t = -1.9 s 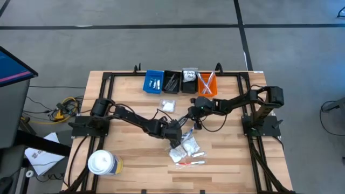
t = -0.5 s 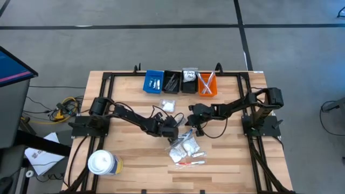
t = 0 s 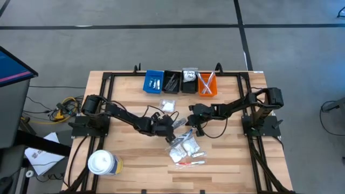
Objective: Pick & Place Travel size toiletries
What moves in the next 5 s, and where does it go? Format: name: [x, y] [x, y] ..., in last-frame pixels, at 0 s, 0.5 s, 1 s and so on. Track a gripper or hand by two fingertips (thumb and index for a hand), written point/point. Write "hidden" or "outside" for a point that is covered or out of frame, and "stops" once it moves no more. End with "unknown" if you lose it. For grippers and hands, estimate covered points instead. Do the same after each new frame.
robot's right gripper: [185, 125]/[185, 125] [185, 128]/[185, 128] [184, 129]/[184, 128] [184, 130]/[183, 126] [184, 130]/[183, 126] [183, 129]/[181, 124] [183, 129]/[181, 122] [184, 125]/[183, 119] [185, 126]/[183, 119] [186, 128]/[184, 121] [183, 127]/[180, 121]

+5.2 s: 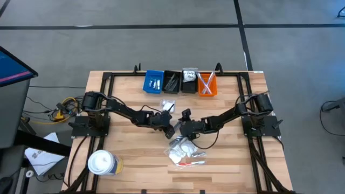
black comb in clear wrapper: [177, 127] [177, 124] [177, 122] [178, 121] [184, 110] [188, 88] [177, 83] [171, 83] stops
gloved human hand: outside outside outside outside outside outside [197, 193]/[196, 191] [187, 191]/[188, 183] [180, 186]/[182, 174] [180, 183]/[182, 170] [180, 183]/[182, 170]
robot's left gripper: [171, 129]/[171, 129] [172, 128]/[172, 128] [173, 127]/[173, 127] [173, 121]/[173, 121] [162, 113]/[162, 113] stops
robot's right gripper: [181, 125]/[180, 119] [181, 124]/[180, 121] [181, 123]/[181, 122] [182, 121]/[182, 121] [187, 112]/[187, 112] [190, 87]/[190, 87] [187, 80]/[187, 80] [174, 81]/[174, 81] [174, 85]/[174, 85] [173, 80]/[173, 80] [172, 80]/[172, 80]

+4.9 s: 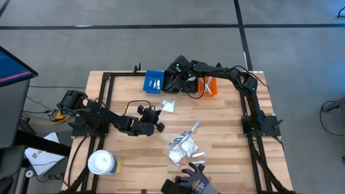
gloved human hand: [180, 183]/[182, 170] [180, 184]/[182, 171] [180, 183]/[182, 170] [180, 183]/[182, 169] [181, 183]/[184, 171] [187, 189]/[188, 181] [197, 193]/[198, 188] outside outside outside outside
robot's right gripper: [172, 80]/[172, 80] [172, 80]/[172, 80] [172, 80]/[172, 80] [172, 80]/[172, 80] [174, 80]/[172, 78] [177, 72]/[175, 69] [179, 60]/[179, 57] [189, 77]/[190, 73] [189, 104]/[190, 100] [188, 118]/[187, 115] [177, 117]/[177, 114]

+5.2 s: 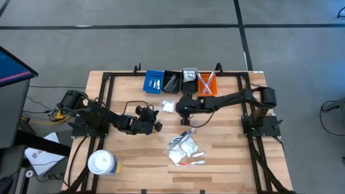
robot's right gripper: [177, 112]/[178, 109] [173, 109]/[174, 106] [172, 114]/[172, 111] [172, 111]/[172, 108] [173, 106]/[173, 105] [174, 106]/[174, 106] [174, 112]/[174, 112] [171, 112]/[171, 111] [173, 113]/[175, 103] [173, 111]/[175, 101] [173, 110]/[175, 102]

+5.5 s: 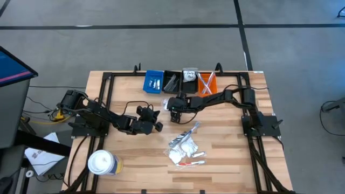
small bag of white cotton: [170, 105] [172, 108] [174, 110] [186, 118] [223, 146] [229, 162] [213, 159] [208, 157] [207, 155] [205, 153] [199, 150]
robot's left gripper: [160, 111]/[160, 111] [160, 111]/[160, 111] [160, 111]/[160, 111] [163, 113]/[163, 113] [168, 130]/[168, 130] [190, 146]/[188, 150] [196, 142]/[192, 152] [196, 143]/[192, 151] [196, 145]/[191, 155] [196, 139]/[194, 148] [189, 141]/[187, 150]
robot's right gripper: [173, 112]/[175, 104] [174, 113]/[174, 113] [173, 115]/[173, 115] [192, 124]/[192, 124] [229, 149]/[229, 149] [234, 164]/[234, 164] [218, 159]/[218, 159] [211, 156]/[211, 156] [215, 154]/[215, 154] [211, 150]/[211, 150] [207, 148]/[207, 148]

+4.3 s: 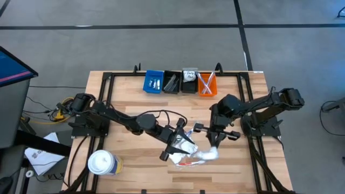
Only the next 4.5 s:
small bag of white cotton: [207, 155] [202, 151] [198, 149] [197, 148] [193, 146] [186, 140] [181, 135] [181, 131] [181, 127] [181, 124]
robot's left gripper: [194, 145]/[190, 154] [194, 137]/[193, 146] [188, 141]/[187, 150] [188, 140]/[187, 149] [188, 141]/[188, 142] [183, 144]/[183, 144] [177, 131]/[177, 131] [178, 130]/[178, 130] [177, 127]/[177, 127] [177, 126]/[177, 126]
robot's right gripper: [215, 152]/[215, 152] [207, 147]/[207, 147] [207, 147]/[207, 147] [205, 146]/[205, 146] [204, 146]/[204, 146] [200, 140]/[196, 138] [200, 140]/[192, 136] [189, 136]/[184, 131] [183, 133]/[180, 127] [181, 127]/[180, 121]

